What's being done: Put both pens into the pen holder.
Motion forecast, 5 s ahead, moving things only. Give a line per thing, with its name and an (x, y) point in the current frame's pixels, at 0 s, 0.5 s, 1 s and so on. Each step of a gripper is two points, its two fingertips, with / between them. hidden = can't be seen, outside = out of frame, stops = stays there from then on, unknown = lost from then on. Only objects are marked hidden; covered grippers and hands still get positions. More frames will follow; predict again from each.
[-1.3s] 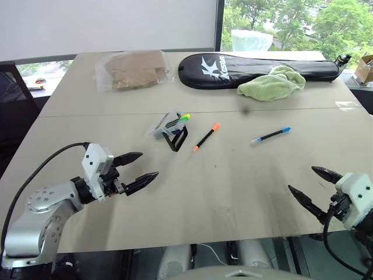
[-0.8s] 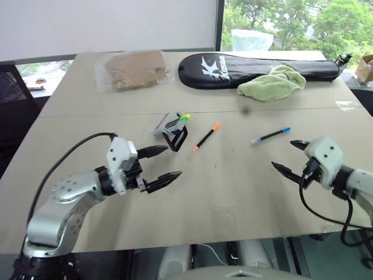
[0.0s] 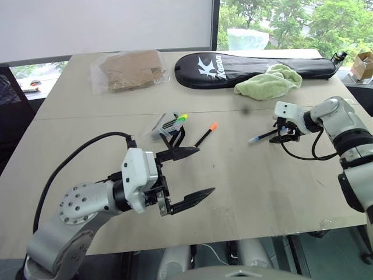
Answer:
black pen with blue ends: (269, 135) (268, 140) (227, 133) (215, 135) (200, 108) (189, 86) hidden hidden hidden (172, 126) (172, 126)
left gripper: (200, 149)/(215, 188) (210, 127)/(233, 150) (217, 123)/(230, 129) (218, 131)/(223, 133) (203, 105)/(207, 110) (192, 85)/(197, 94) (192, 87)/(204, 109) (198, 98)/(214, 128) (203, 139)/(217, 162) (190, 150)/(205, 169) (191, 153)/(203, 162)
right gripper: (274, 125)/(269, 141) (269, 138)/(268, 143) (227, 136)/(225, 140) (216, 139)/(214, 143) (235, 137)/(224, 151) (249, 133)/(232, 158) (253, 133)/(235, 158) (257, 133)/(238, 158) (259, 136)/(240, 162) (261, 138)/(240, 163) (261, 155)/(245, 186)

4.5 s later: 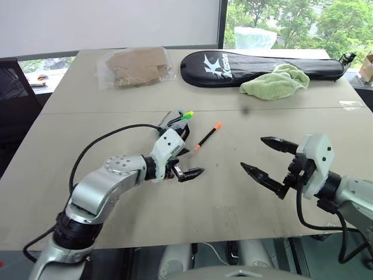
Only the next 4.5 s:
black pen with orange ends: (205, 138) (205, 138) (202, 155) (193, 169) (189, 173) (193, 161) (199, 132) (206, 103) (193, 114) (178, 122)
left gripper: (190, 150)/(205, 169) (191, 153)/(203, 162) (181, 165)/(186, 171) (175, 163)/(178, 178) (183, 163)/(187, 182) (193, 159)/(196, 164) (200, 129)/(203, 134) (207, 99)/(210, 104) (197, 107)/(202, 115) (185, 130)/(195, 147)
right gripper: (261, 138)/(240, 163) (261, 155)/(245, 186) (262, 161)/(247, 191) (260, 172)/(246, 203) (259, 179)/(244, 209) (259, 174)/(241, 201) (259, 159)/(240, 185) (259, 145)/(239, 169) (265, 136)/(244, 161) (273, 146)/(253, 169)

